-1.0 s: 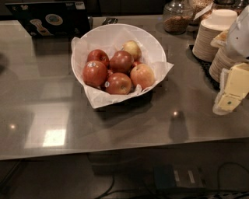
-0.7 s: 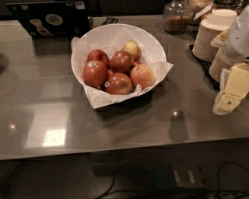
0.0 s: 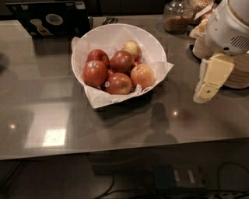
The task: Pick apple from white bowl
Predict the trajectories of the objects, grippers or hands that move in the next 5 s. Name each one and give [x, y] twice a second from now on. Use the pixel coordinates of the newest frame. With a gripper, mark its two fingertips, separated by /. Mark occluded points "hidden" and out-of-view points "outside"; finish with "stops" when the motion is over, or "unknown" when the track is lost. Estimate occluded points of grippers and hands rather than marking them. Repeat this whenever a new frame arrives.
robot gripper: [198, 100]/[191, 35] [183, 95]/[176, 33] [169, 91]/[161, 30] [153, 85]/[143, 26] [130, 79]/[117, 20] [113, 73]/[104, 34] [104, 72]/[96, 43] [99, 75]/[91, 52] [95, 79]/[88, 59] [96, 83]/[88, 58] [97, 90]/[86, 57]

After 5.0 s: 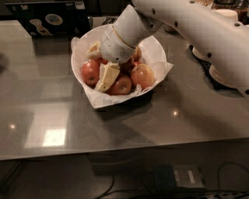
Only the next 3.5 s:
red apple with sticker: [93, 73] [94, 73] [94, 73] [94, 73] [94, 73] [101, 64] [111, 57] [123, 50]
robot gripper: [97, 90]/[86, 57] [98, 92]/[86, 56] [96, 89]/[85, 62] [93, 87]/[85, 65] [93, 87]/[85, 65] [99, 79]/[90, 56] [109, 73]/[100, 48] [120, 68]/[113, 40]

